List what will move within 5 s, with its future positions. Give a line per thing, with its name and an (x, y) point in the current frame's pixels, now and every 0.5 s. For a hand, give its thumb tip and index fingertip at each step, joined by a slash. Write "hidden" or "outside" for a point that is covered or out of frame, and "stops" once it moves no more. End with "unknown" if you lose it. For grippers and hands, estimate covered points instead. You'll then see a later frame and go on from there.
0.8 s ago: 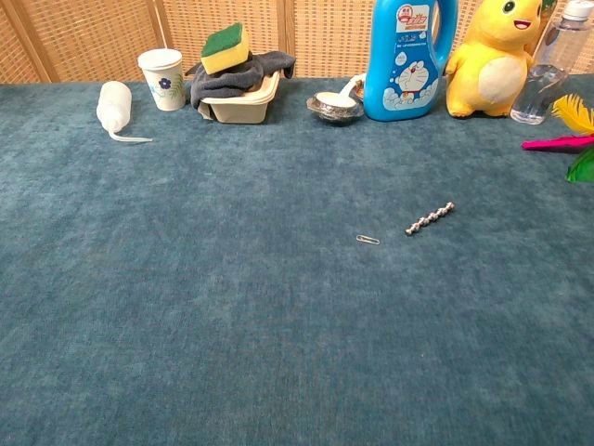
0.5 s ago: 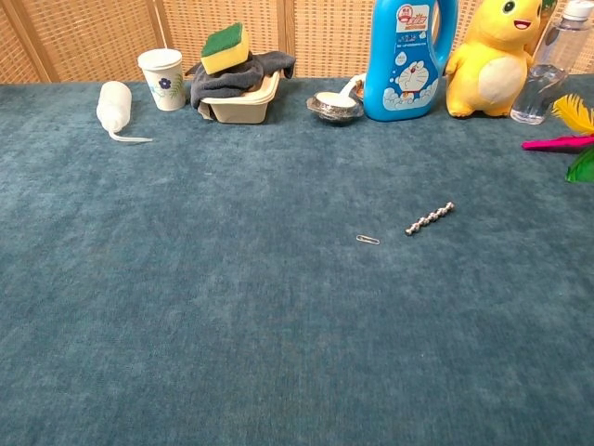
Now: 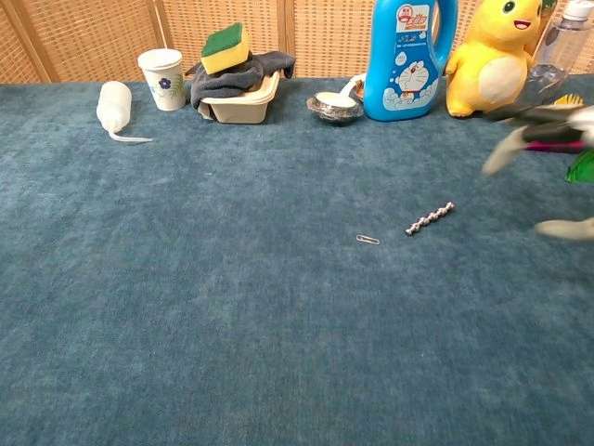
robot hand: (538, 228)/(486, 171) (432, 246)/(400, 216) (412, 233)/(386, 207) (407, 233)/(383, 211) (406, 232)/(383, 210) (403, 225)/(383, 204) (408, 225)/(381, 198) (415, 227)/(381, 195) (418, 225)/(386, 195) (417, 212)/(391, 182) (415, 221)/(385, 190)

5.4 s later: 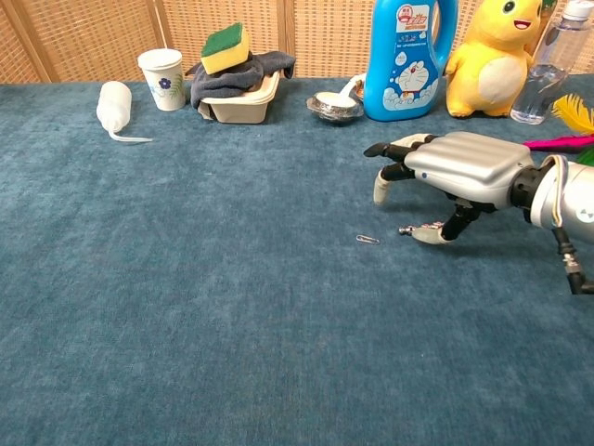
silver beaded metal rod: (426, 228) (426, 228) (426, 228) (426, 228) (425, 225) (423, 221) (422, 218) (411, 206) (341, 211) (293, 200) (281, 188)
robot hand: (413, 233)/(379, 202) (413, 237)/(391, 217) (410, 239)/(393, 222) (408, 239)/(395, 224) (407, 237)/(400, 226) (406, 233)/(401, 226) (404, 230)/(399, 222) (390, 220)/(385, 210) (317, 215)/(314, 205) (270, 192)/(268, 183) (258, 173)/(258, 164)

